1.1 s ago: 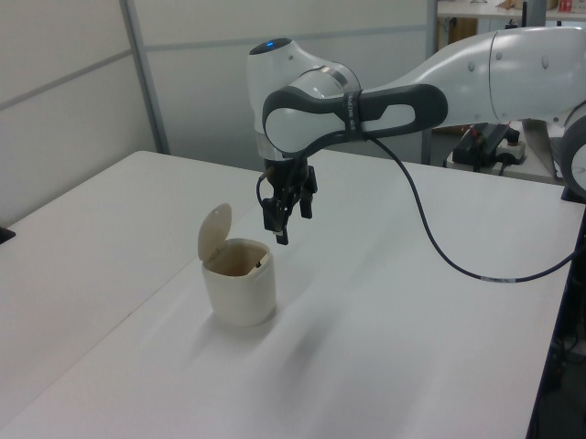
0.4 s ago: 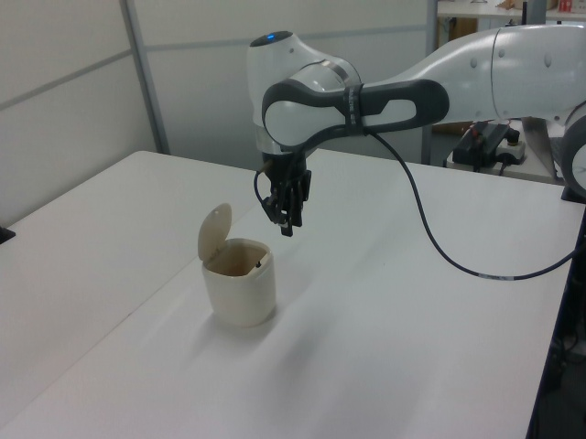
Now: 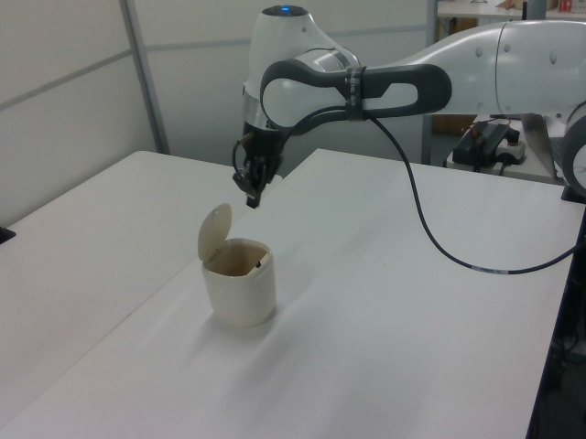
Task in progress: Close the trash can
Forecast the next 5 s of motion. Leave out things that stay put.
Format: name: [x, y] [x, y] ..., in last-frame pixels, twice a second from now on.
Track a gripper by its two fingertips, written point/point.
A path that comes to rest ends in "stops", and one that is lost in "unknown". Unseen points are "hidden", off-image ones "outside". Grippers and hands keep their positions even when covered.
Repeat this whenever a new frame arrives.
cream trash can lid: [214, 232] [214, 232] [209, 233] [211, 232] [211, 232] [217, 239] [231, 252] [237, 255] stops
gripper: [252, 205]/[252, 205] [214, 200]/[214, 200] [213, 208]/[213, 208] [205, 183]/[205, 184] [200, 198]/[200, 198] [214, 222]/[214, 222] [245, 247]/[245, 247] [257, 255]/[257, 256] [266, 233]/[264, 234] [299, 208]/[292, 214] [326, 196]/[309, 216]

